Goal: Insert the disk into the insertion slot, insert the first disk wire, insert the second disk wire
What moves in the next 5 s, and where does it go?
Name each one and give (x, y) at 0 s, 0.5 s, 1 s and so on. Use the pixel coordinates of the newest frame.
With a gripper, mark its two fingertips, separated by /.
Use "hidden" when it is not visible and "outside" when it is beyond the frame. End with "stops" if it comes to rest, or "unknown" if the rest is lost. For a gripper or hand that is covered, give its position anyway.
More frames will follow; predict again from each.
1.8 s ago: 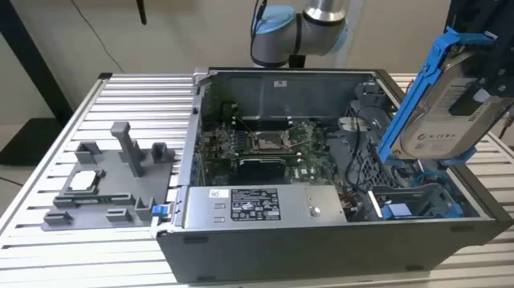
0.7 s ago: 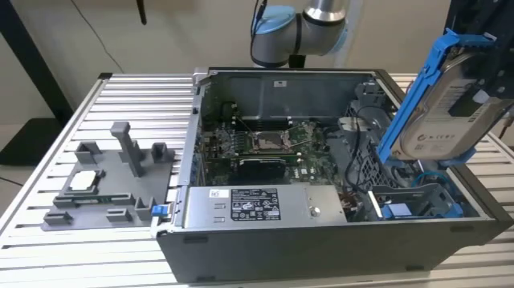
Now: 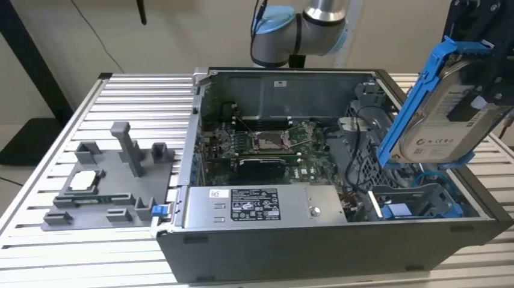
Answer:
hard disk in blue caddy: (452, 110) (452, 114) (451, 118) (452, 122) (452, 125) (451, 127) (451, 128) (451, 129) (451, 132) (448, 135) (446, 137)
gripper: (434, 81)/(486, 129) (433, 85)/(485, 133) (434, 90)/(486, 139) (435, 94)/(486, 143) (436, 98)/(486, 147) (435, 100)/(485, 149) (435, 100)/(485, 149) (436, 101)/(486, 150) (437, 105)/(486, 154) (435, 109)/(482, 159) (434, 110)/(482, 159)

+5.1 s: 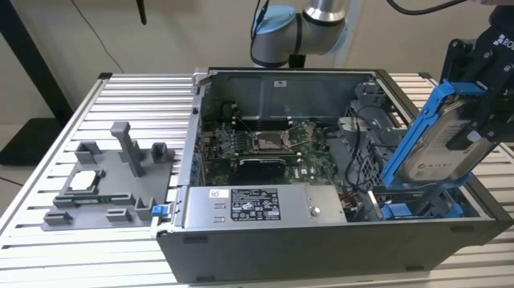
hard disk in blue caddy: (446, 138) (442, 142) (438, 147) (434, 151) (430, 155) (428, 157) (426, 159) (416, 183) (408, 198) (402, 208) (402, 208)
gripper: (434, 110)/(481, 159) (432, 113)/(477, 163) (430, 118)/(475, 168) (428, 123)/(470, 173) (425, 126)/(466, 176) (423, 129)/(464, 179) (423, 130)/(463, 180) (421, 132)/(460, 182) stops

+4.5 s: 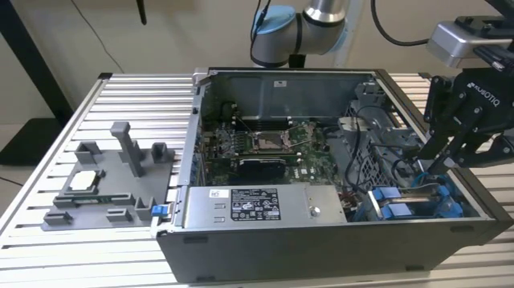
gripper: (419, 135)/(457, 184) (419, 133)/(456, 182) (419, 127)/(456, 176) (415, 123)/(451, 170) (415, 123)/(451, 170) (414, 122)/(450, 169) (413, 122)/(448, 168) (407, 120)/(440, 165) (406, 121)/(438, 165) (404, 123)/(436, 167) (402, 125)/(433, 169)

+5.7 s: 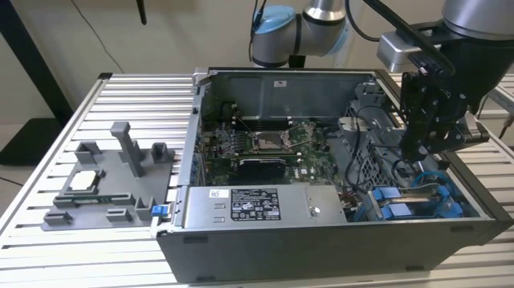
gripper: (399, 126)/(431, 170) (399, 126)/(430, 170) (399, 125)/(431, 169) (399, 124)/(431, 168) (400, 125)/(433, 169) (400, 125)/(433, 169) (400, 125)/(433, 169) (412, 151)/(412, 151) stops

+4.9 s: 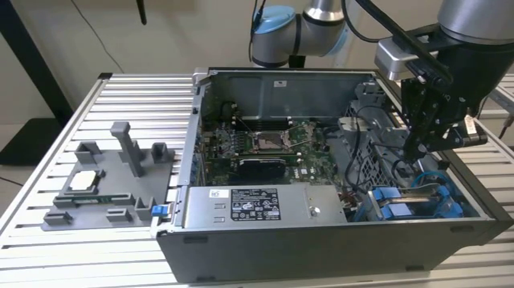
black disk wire: (394, 148) (395, 149) (396, 150) (397, 152) (398, 153) (399, 155) stops
gripper: (414, 153)/(414, 153) (416, 156)/(416, 156) (420, 159)/(420, 159) (423, 161)/(423, 161) (424, 164)/(424, 164) (426, 168)/(426, 168) (428, 171)/(428, 171) (428, 171)/(428, 171) (428, 171)/(428, 171) (426, 173)/(426, 173) (424, 174)/(424, 174)

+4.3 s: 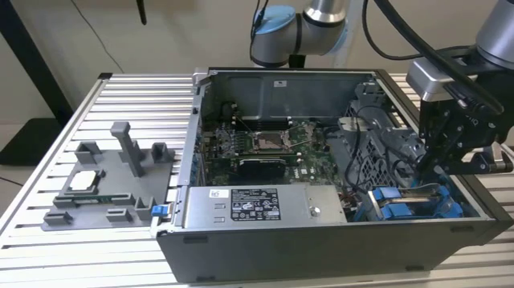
gripper: (427, 172)/(427, 172) (425, 174)/(425, 174) (425, 175)/(425, 175) (429, 176)/(429, 176) (431, 178)/(431, 178) (432, 179)/(432, 179) stops

